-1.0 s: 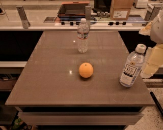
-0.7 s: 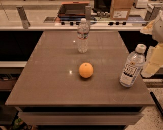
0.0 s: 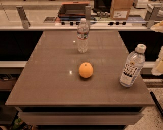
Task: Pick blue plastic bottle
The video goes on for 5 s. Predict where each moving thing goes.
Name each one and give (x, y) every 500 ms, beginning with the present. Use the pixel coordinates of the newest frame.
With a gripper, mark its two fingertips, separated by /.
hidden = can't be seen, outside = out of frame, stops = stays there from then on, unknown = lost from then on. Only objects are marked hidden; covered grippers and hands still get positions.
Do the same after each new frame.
clear tea bottle with white label: (132, 67) (132, 67) (132, 67) (132, 67) (132, 67) (132, 67) (132, 67) (132, 67) (131, 67) (130, 67) (129, 64)
robot gripper: (151, 28)/(153, 73) (151, 31)/(153, 74) (147, 35)/(150, 77) (141, 41)/(144, 82) (135, 47)/(138, 85) (129, 51)/(132, 87) (125, 55)/(127, 83) (122, 59)/(123, 77) (121, 61)/(122, 75) (121, 61)/(122, 75) (120, 59)/(120, 73)

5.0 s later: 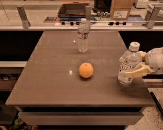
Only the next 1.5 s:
clear tea bottle with white label: (129, 64) (133, 57) (138, 48) (146, 39)
robot gripper: (120, 59)/(120, 73) (122, 53)/(123, 68) (126, 45)/(128, 61) (133, 37)/(134, 54)

